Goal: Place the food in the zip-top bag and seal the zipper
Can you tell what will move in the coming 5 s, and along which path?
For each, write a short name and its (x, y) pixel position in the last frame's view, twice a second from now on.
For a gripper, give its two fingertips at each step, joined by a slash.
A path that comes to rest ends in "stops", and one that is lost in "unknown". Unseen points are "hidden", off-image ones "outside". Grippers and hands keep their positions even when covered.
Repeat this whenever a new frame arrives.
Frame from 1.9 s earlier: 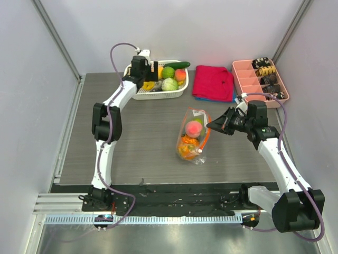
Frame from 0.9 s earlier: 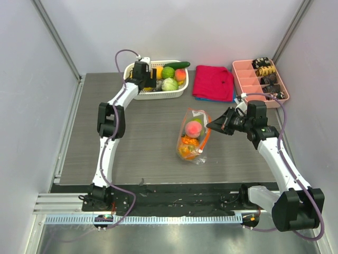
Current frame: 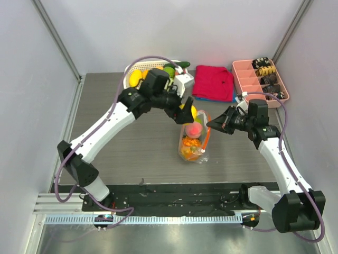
yellow apple: (188, 112) (194, 126) (191, 139) (189, 143) (190, 144) (190, 146) (193, 144) (198, 144) (192, 151) (191, 140) (191, 142)
clear zip-top bag with orange zipper: (194, 137) (194, 139) (199, 140) (201, 139) (203, 139) (204, 139) (200, 138) (195, 141) (189, 152) (187, 143) (186, 144)
pink peach: (194, 130) (193, 132) (196, 132) (196, 131) (196, 132) (196, 133) (194, 132) (192, 134) (191, 141) (185, 133) (184, 133)
orange toy pineapple: (191, 148) (192, 149) (201, 147) (204, 147) (205, 147) (205, 147) (201, 149) (192, 155) (189, 162) (191, 152) (190, 153)
green pear: (198, 125) hidden hidden (200, 124) (200, 125) (200, 126) hidden hidden hidden (175, 143) (174, 143)
left gripper: (191, 122)/(190, 104) (198, 133)/(203, 116) (193, 146)/(204, 131) (185, 136)/(193, 117) (179, 143)/(186, 129) (180, 144)/(185, 137) (182, 141)/(185, 137) (178, 138)/(180, 136) (178, 146)/(180, 144) stops
right gripper: (206, 124)/(208, 125) (206, 124)/(207, 125) (205, 123)/(206, 125) (205, 124)/(206, 125) (205, 125)/(206, 127) (204, 126)/(205, 128) (206, 123)/(207, 124) (207, 116)/(208, 118) (199, 133)/(200, 135) (199, 134)/(205, 137) (210, 147)/(224, 152)

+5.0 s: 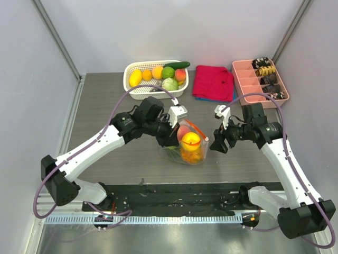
yellow apple: (191, 142) (191, 141) (191, 139) (193, 151) (190, 151) (186, 150) (183, 148) (182, 146) (183, 147) (185, 152) (183, 150)
clear zip-top bag with orange zipper: (186, 144) (186, 144) (190, 141) (194, 143) (192, 143) (189, 143) (189, 142) (189, 143) (190, 146) stops
pink peach: (184, 133) (184, 133) (186, 131) (190, 137) (188, 136) (185, 135) (185, 133) (186, 133) (189, 136) stops
orange toy pineapple: (190, 153) (190, 153) (194, 152) (204, 150) (203, 149) (200, 148) (200, 149) (199, 151) (200, 153) (202, 151) (202, 154)
green pear: (174, 143) (174, 143) (178, 141) (182, 145) (180, 144) (177, 141) (177, 139) (177, 137) (179, 139) stops
left gripper: (176, 146)/(178, 144) (176, 146)/(178, 144) (173, 142)/(175, 140) (165, 150)/(170, 137) (165, 146)/(168, 136) (165, 140)/(168, 136) (170, 141)/(176, 124) (197, 137)/(195, 120) (201, 142)/(198, 130) (202, 140)/(201, 131) (200, 136)/(201, 133)
right gripper: (210, 148)/(224, 152) (203, 140)/(208, 143) (212, 134)/(213, 136) (210, 138)/(212, 140) (210, 137)/(211, 140) (210, 137)/(211, 139) (208, 137)/(209, 139) (206, 137)/(207, 139) (206, 139)/(207, 141) stops

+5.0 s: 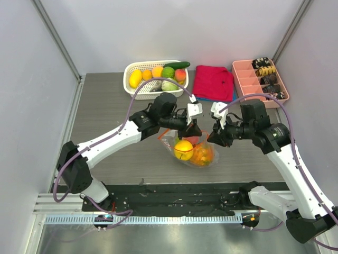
pink peach: (190, 138) (183, 138) (183, 138) (184, 138) (186, 140) (186, 141) (188, 141) (189, 141) stops
left gripper: (200, 136)/(201, 133) (194, 133)/(195, 130) (194, 133)/(195, 130) (194, 134)/(195, 130) (197, 141)/(198, 124) (201, 141)/(202, 131) (201, 141)/(202, 136) (200, 141)/(201, 138) (202, 139)/(203, 137) (200, 138)/(201, 135) (195, 137)/(196, 135)
right gripper: (207, 139)/(208, 141) (209, 150)/(222, 161) (206, 143)/(213, 150) (202, 136)/(204, 138) stops

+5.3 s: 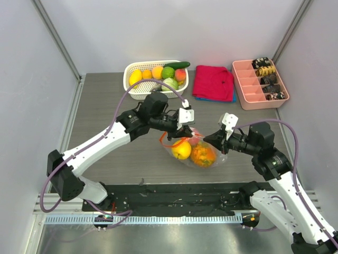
yellow apple: (181, 149) (177, 146) (183, 146) (181, 151) (180, 151) (180, 151) (179, 151) (179, 150) (179, 147) (174, 138) (171, 144)
clear zip-top bag with orange zipper: (193, 149) (190, 147) (192, 143) (188, 151) (189, 152) (189, 151) (188, 151) (189, 151) (188, 149) (181, 137) (177, 136)
pink peach: (191, 138) (188, 138) (189, 137) (187, 144) (187, 144) (187, 143) (187, 143) (187, 143) (187, 141) (181, 132) (173, 133)
orange toy pineapple: (203, 155) (198, 154) (204, 148) (198, 157) (198, 159) (197, 160) (196, 160) (197, 159) (196, 158) (191, 142) (187, 132)
left gripper: (191, 137)/(192, 134) (182, 136)/(183, 134) (189, 136)/(191, 134) (190, 139)/(192, 137) (182, 142)/(184, 140) (167, 142)/(169, 140) (156, 142)/(157, 139) (169, 146)/(169, 134) (180, 138)/(181, 136) (174, 130)/(176, 128) (170, 144)/(173, 137)
right gripper: (203, 139)/(204, 140) (208, 134)/(203, 144) (205, 121)/(199, 140) (202, 133)/(201, 139) (204, 141)/(205, 142) (206, 142)/(207, 144) (207, 142)/(208, 144) (206, 142)/(207, 144) (205, 139)/(206, 141) (201, 128)/(201, 131) (201, 129)/(197, 139)

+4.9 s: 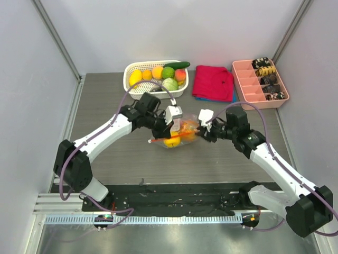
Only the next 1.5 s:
yellow apple: (172, 139) (171, 154) (167, 156) (167, 156)
clear zip-top bag with orange zipper: (177, 132) (176, 145) (172, 144) (172, 144)
pink peach: (174, 130) (169, 140) (165, 141) (165, 141)
orange toy pineapple: (188, 130) (184, 139) (181, 140) (181, 140)
left gripper: (168, 138)/(171, 136) (174, 159)/(177, 141) (147, 135)/(142, 114) (122, 126)/(113, 103)
right gripper: (198, 128)/(196, 134) (210, 132)/(200, 150) (207, 137)/(217, 148) (215, 128)/(223, 139)

